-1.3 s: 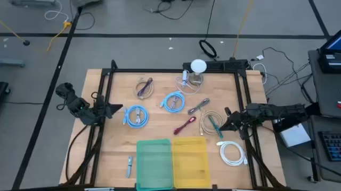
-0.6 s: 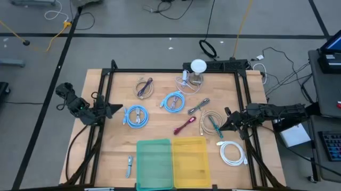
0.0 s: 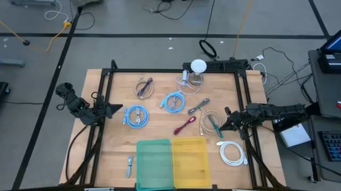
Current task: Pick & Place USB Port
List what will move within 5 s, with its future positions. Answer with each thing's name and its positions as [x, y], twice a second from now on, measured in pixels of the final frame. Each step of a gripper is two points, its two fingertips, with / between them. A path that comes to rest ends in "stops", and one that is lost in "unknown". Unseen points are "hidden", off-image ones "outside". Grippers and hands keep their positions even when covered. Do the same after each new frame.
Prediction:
robot's left gripper: [123, 105]/[123, 106] [123, 105]/[123, 106] [123, 105]/[123, 106] [121, 99]/[121, 99] [105, 78]/[105, 78] [108, 65]/[109, 66] [117, 60]/[119, 60] [133, 90]/[133, 91] [129, 81]/[130, 82] [139, 84]/[145, 86] [145, 85]/[151, 90]
robot's right gripper: [220, 129]/[220, 129] [228, 114]/[228, 114] [248, 86]/[248, 86] [246, 78]/[246, 78] [246, 76]/[246, 76] [245, 76]/[245, 76] [243, 78]/[243, 78] [240, 79]/[240, 79] [238, 80]/[238, 80] [235, 82]/[235, 82] [235, 82]/[235, 82]

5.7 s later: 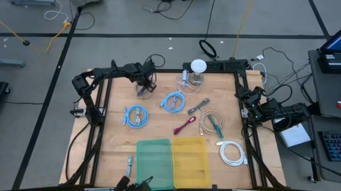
purple bundled cable: [145, 87] [145, 89] [145, 91] [145, 92] [144, 92] [143, 92] [143, 89] [145, 104] [153, 137] [149, 161] [148, 159]
robot's left gripper: [144, 82]/[147, 84] [143, 87]/[146, 90] [144, 89]/[148, 92] [144, 86]/[148, 89] [145, 88]/[148, 92] [139, 93]/[143, 97] [143, 94]/[143, 94] [147, 103]/[147, 103] [165, 147]/[165, 147] [151, 165]/[152, 165] [146, 163]/[146, 163]
robot's right gripper: [235, 82]/[235, 82] [235, 82]/[235, 82] [235, 82]/[235, 82] [234, 82]/[234, 82] [234, 82]/[234, 82] [234, 82]/[234, 82] [234, 82]/[234, 82] [234, 83]/[234, 83] [230, 90]/[230, 90] [229, 95]/[229, 95] [230, 96]/[230, 96]

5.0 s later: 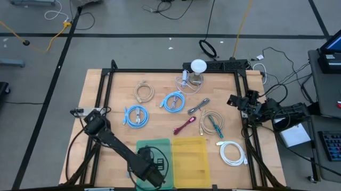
robot's left gripper: [146, 163]/[146, 163] [145, 160]/[148, 160] [148, 152]/[153, 153] [144, 116]/[150, 117] [139, 104]/[144, 106] [125, 101]/[130, 101] [134, 93]/[138, 94] [134, 87]/[139, 88] [134, 86]/[139, 88] [132, 93]/[136, 94] [135, 94]/[137, 94]
robot's right gripper: [230, 96]/[230, 96] [229, 97]/[229, 97] [230, 102]/[230, 102] [242, 99]/[237, 96] [206, 115]/[203, 104] [186, 118]/[184, 110] [185, 114]/[184, 106] [186, 119]/[185, 111] [186, 120]/[185, 112] [187, 124]/[186, 116] [187, 123]/[186, 115]

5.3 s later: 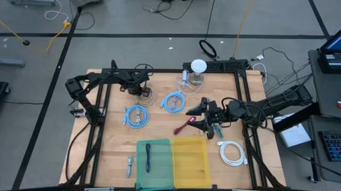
beige coiled cable: [145, 96] [153, 100] [158, 102] [159, 100] [160, 101] [167, 109] [170, 114] [176, 137] [185, 157] [193, 172] [192, 171]
robot's left gripper: [138, 95]/[138, 95] [141, 90]/[142, 90] [155, 97]/[156, 98] [145, 90]/[146, 91] [152, 94]/[152, 95] [160, 100]/[161, 100] [161, 102]/[162, 103] [153, 93]/[157, 97] [153, 100]/[157, 103] [169, 132]/[172, 136] [165, 136]/[168, 140]
robot's right gripper: [187, 122]/[186, 114] [185, 113]/[186, 107] [177, 105]/[178, 102] [173, 109]/[173, 107] [172, 110]/[173, 107] [172, 110]/[173, 107] [173, 109]/[173, 109] [175, 127]/[175, 127] [201, 166]/[201, 166] [195, 176]/[195, 176] [193, 173]/[193, 173]

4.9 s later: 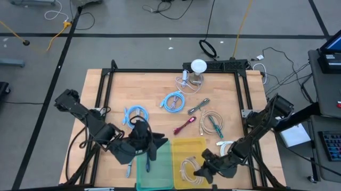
beige coiled cable: [192, 171] [191, 170] [191, 169] [190, 169] [190, 168] [193, 167] [196, 167] [199, 161] [198, 160] stops
robot's right gripper: [194, 174]/[194, 174] [192, 175]/[193, 172] [192, 175]/[193, 173] [191, 173]/[191, 173] [188, 169]/[188, 169] [191, 171]/[192, 169] [194, 170]/[194, 169] [193, 161]/[194, 161] [194, 162]/[194, 162] [192, 167]/[192, 167] [188, 170]/[189, 170]

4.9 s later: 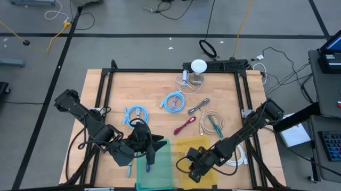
white coiled cable: [232, 153] [232, 153] [232, 153] [232, 153] [232, 153] [233, 152] [232, 152] [227, 156] [214, 163] [197, 171] [195, 161]
robot's left gripper: [164, 137]/[167, 142] [164, 138]/[167, 143] [164, 136]/[167, 141] [165, 136]/[168, 141] [165, 135]/[168, 140] [164, 136]/[167, 141] [164, 137]/[167, 142] [164, 137]/[167, 142] [164, 137]/[167, 142] [162, 142]/[165, 147] [161, 143]/[164, 148]
robot's right gripper: [189, 170]/[189, 169] [189, 167]/[191, 164] [190, 161]/[192, 155] [218, 148]/[221, 143] [232, 150]/[234, 144] [234, 148]/[237, 142] [234, 145]/[237, 141] [234, 146]/[235, 145] [215, 162]/[215, 161] [200, 161]/[201, 160] [201, 154]/[202, 153]

